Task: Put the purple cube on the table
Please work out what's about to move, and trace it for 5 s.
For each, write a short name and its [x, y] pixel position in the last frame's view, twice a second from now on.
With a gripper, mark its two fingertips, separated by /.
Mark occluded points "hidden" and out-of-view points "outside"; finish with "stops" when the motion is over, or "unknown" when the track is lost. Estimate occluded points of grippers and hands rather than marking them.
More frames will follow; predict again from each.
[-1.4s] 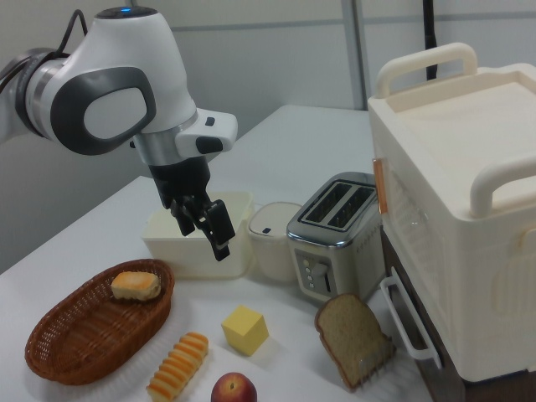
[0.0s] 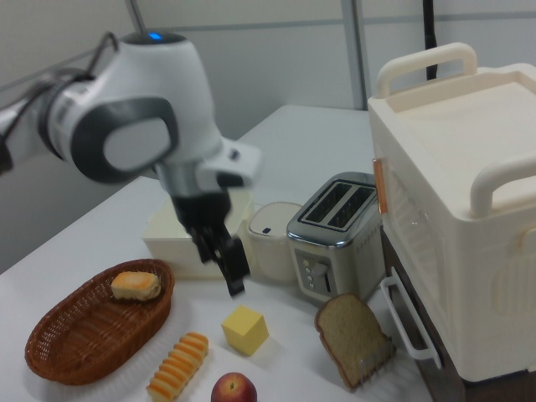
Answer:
gripper: [238, 294]/[212, 264] [323, 390]/[309, 336] outside/[350, 375] outside outside outside outside outside outside stops

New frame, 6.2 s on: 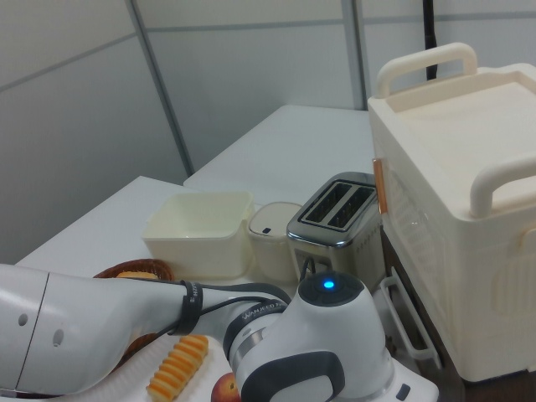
purple cube: hidden hidden hidden hidden [318, 371] [302, 354] [287, 339] [293, 353] [298, 367] [302, 379] [302, 379]
gripper: outside outside outside outside/[343, 385] [345, 398]/[332, 372] [330, 374]/[318, 350] [297, 347]/[286, 327] [289, 347]/[277, 328] [291, 355]/[273, 325] [283, 331]/[265, 302] [233, 262]/[206, 245]

